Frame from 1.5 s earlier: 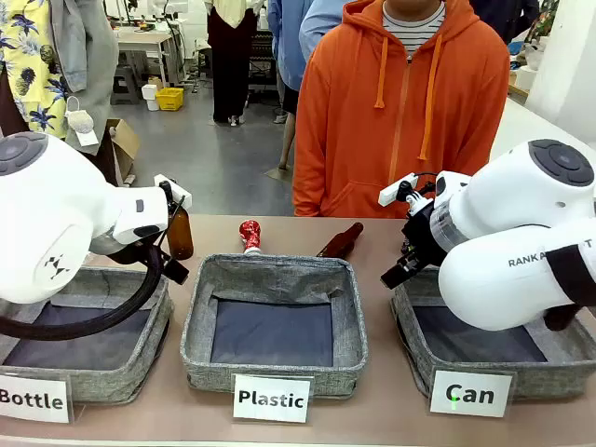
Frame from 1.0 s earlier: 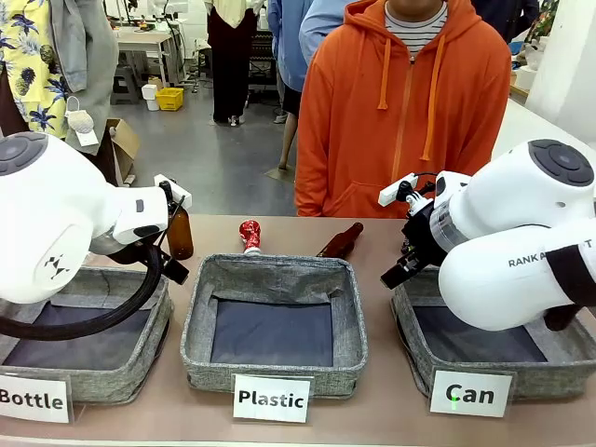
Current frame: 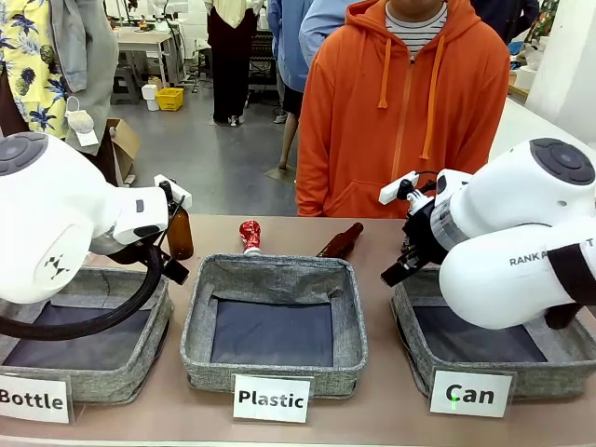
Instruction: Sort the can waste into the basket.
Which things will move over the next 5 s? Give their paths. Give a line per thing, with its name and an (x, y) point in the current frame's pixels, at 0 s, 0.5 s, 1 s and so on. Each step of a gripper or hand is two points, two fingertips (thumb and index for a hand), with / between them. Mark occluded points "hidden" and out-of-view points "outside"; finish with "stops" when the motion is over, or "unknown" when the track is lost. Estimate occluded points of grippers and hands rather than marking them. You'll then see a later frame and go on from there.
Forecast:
large clear plastic bottle: hidden hidden (477, 236) (477, 236) (477, 236) (477, 236) (477, 236) (454, 177) (432, 118) (322, 242) (320, 329)
person's hand: outside outside outside (368, 159)/(364, 170) (406, 179)/(402, 188) (453, 205)/(449, 212) (500, 230)/(495, 236) (465, 161)/(465, 160) (431, 92)/(435, 85) (359, 216)/(339, 214) (355, 293)/(346, 307)
robot's left gripper: (181, 282)/(148, 260) (195, 232)/(156, 209) (46, 195)/(30, 208) outside outside outside outside (153, 152)/(112, 172) (212, 142)/(170, 156) outside outside
robot's right gripper: (413, 259)/(381, 281) (436, 199)/(399, 217) (552, 212)/(543, 182) outside outside outside stops

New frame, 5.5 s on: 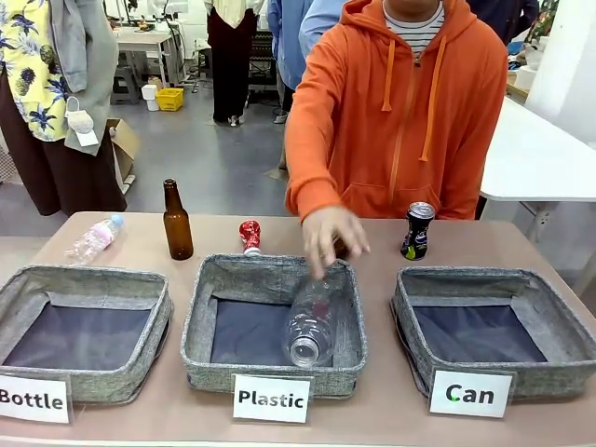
person's hand: (368, 250)/(357, 255) (359, 121)/(363, 124) (348, 181)/(346, 187) outside outside outside outside outside outside (363, 223)/(345, 237) (365, 243)/(342, 254)
robot's left gripper: outside outside (166, 151)/(126, 164) (254, 212)/(208, 209) (253, 207)/(206, 205) (300, 187)/(254, 197) (290, 190)/(247, 197) (280, 205)/(240, 211) (277, 211)/(238, 214) (208, 79)/(167, 98) outside

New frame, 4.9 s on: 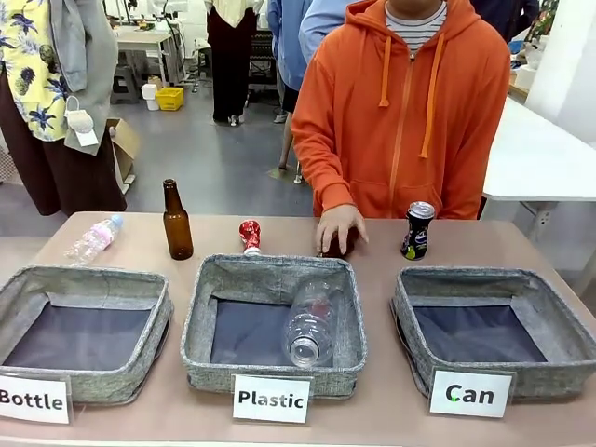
brown glass bottle: (339, 245) (339, 245) (327, 210) (213, 208) (132, 282) (127, 323) stops
person's hand: (367, 241)/(343, 253) (356, 252)/(341, 258) (346, 204)/(317, 211) (239, 213)/(195, 202) (161, 279)/(111, 278) (153, 300)/(112, 316) (167, 253)/(143, 262) (285, 138)/(279, 147) (340, 186)/(334, 193) outside outside
robot's left gripper: outside outside outside (22, 123)/(16, 167) outside outside outside outside (64, 140)/(29, 181) (247, 172)/(192, 183) (297, 197)/(250, 203)

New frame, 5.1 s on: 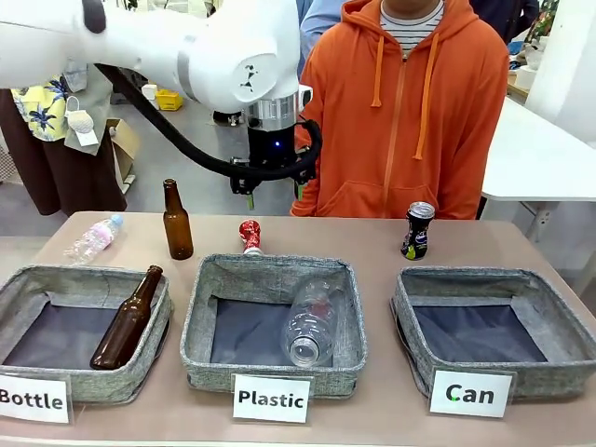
small water bottle with pink label and blue cap: (94, 240) (94, 240) (94, 240) (94, 240) (94, 240) (92, 241) (94, 235) (127, 170) (167, 90) (201, 193) (235, 296)
person's hand: outside outside outside (249, 168)/(238, 166) (188, 183)/(170, 186) (125, 233)/(93, 217) (114, 242)/(88, 222) (146, 181)/(118, 167) (184, 105)/(152, 99) (217, 174)/(176, 174) (250, 243)/(201, 250)
robot's left gripper: (298, 199)/(253, 207) (296, 211)/(256, 218) (290, 226)/(252, 229) (303, 206)/(261, 211) (183, 167)/(144, 183) outside outside outside outside (77, 103)/(45, 155) outside

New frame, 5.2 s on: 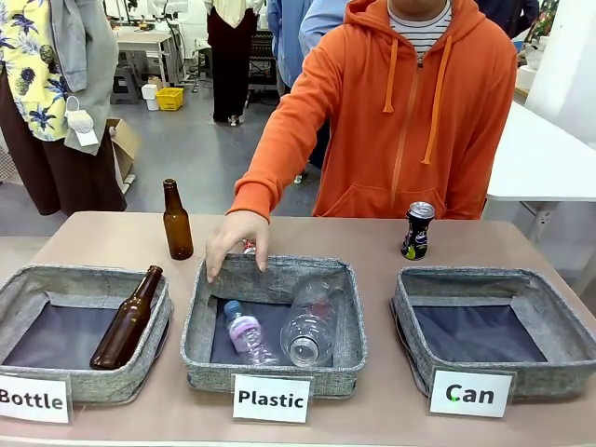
person's hand: (263, 270)/(210, 280) (311, 191)/(296, 201) outside outside outside (313, 222)/(304, 227) (315, 188)/(308, 194) (291, 154)/(284, 160) (247, 148)/(236, 155) (195, 197)/(167, 207) (186, 227)/(161, 228)
robot's left gripper: outside outside (181, 109)/(137, 148) (277, 158)/(231, 167) (280, 179)/(240, 185) (277, 208)/(238, 212) (271, 231)/(234, 234) (285, 210)/(245, 215) (171, 237)/(142, 233) outside outside

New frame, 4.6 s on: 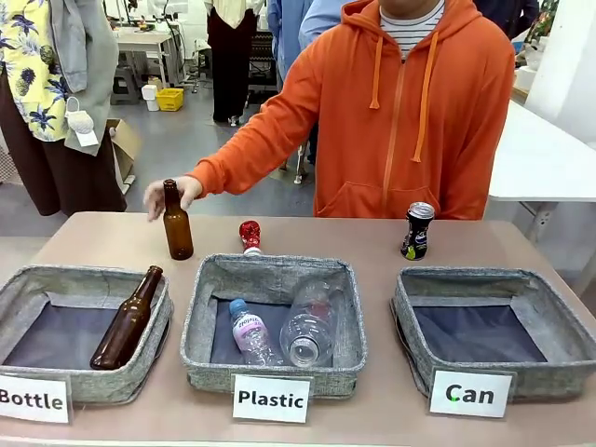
brown glass bottle: (177, 223) (177, 223) (155, 204) (105, 253) (94, 305) (96, 323) stops
person's hand: (184, 207)/(153, 218) (186, 232)/(163, 230) (162, 209)/(140, 210) (127, 261)/(88, 255) (119, 298)/(76, 296) (129, 266)/(100, 269) (221, 209)/(207, 215) (312, 157)/(309, 167) outside outside outside
robot's left gripper: outside outside outside outside outside outside outside (177, 152)/(136, 185) (248, 192)/(203, 205) (270, 203)/(229, 209) (268, 220)/(230, 224)

